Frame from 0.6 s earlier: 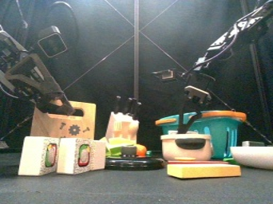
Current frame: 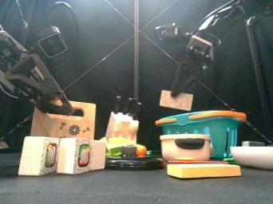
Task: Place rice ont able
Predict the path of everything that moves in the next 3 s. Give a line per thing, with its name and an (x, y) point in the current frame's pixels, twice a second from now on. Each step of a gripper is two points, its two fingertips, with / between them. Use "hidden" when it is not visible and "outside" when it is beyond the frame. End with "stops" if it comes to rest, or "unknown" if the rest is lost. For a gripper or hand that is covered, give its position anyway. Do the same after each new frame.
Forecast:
speckled toy rice block: (176, 101) (187, 107) (198, 114) (200, 147) (199, 147) (191, 150) (184, 152)
right gripper: (174, 96)/(173, 94) (184, 102)/(183, 99) (194, 108)/(192, 105) (195, 142)/(193, 138) (193, 143)/(191, 139) (188, 151)/(184, 143) (183, 158)/(178, 146)

